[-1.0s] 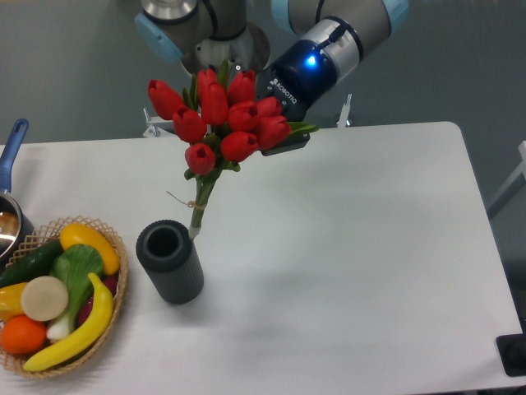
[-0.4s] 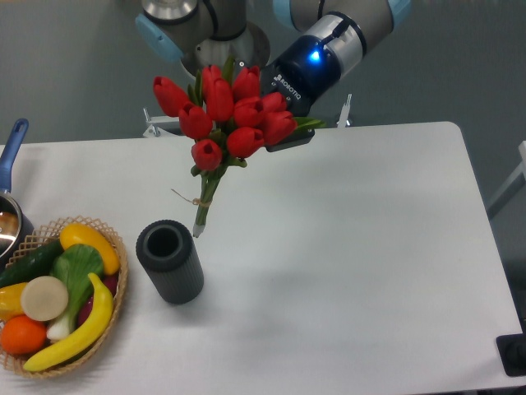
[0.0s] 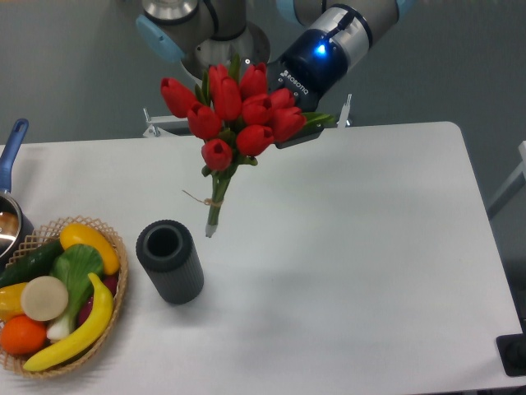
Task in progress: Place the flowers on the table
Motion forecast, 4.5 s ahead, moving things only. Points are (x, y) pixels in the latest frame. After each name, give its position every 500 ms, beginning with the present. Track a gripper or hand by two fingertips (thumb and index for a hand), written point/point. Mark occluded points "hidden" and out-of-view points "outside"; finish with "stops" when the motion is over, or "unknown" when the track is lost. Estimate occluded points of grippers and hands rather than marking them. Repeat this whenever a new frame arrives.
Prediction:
red tulip bouquet: (238, 128) (270, 156) (312, 184) (331, 190) (336, 201) (332, 223) (329, 238) (324, 242) stops
dark gray ribbed vase: (170, 261) (170, 261) (170, 261) (179, 274) (204, 297) stops
human hand: outside outside (145, 308)/(207, 268) (168, 307)/(211, 274) (192, 332)/(237, 295) outside outside outside outside outside
gripper: (254, 175)/(237, 161) (289, 193)/(270, 184) (326, 195)/(308, 191) (348, 186)/(332, 185) (349, 196)/(333, 194) (344, 209)/(329, 207) (347, 214)/(322, 210) (368, 212)/(326, 206) (413, 202)/(366, 196) (421, 176)/(383, 157)

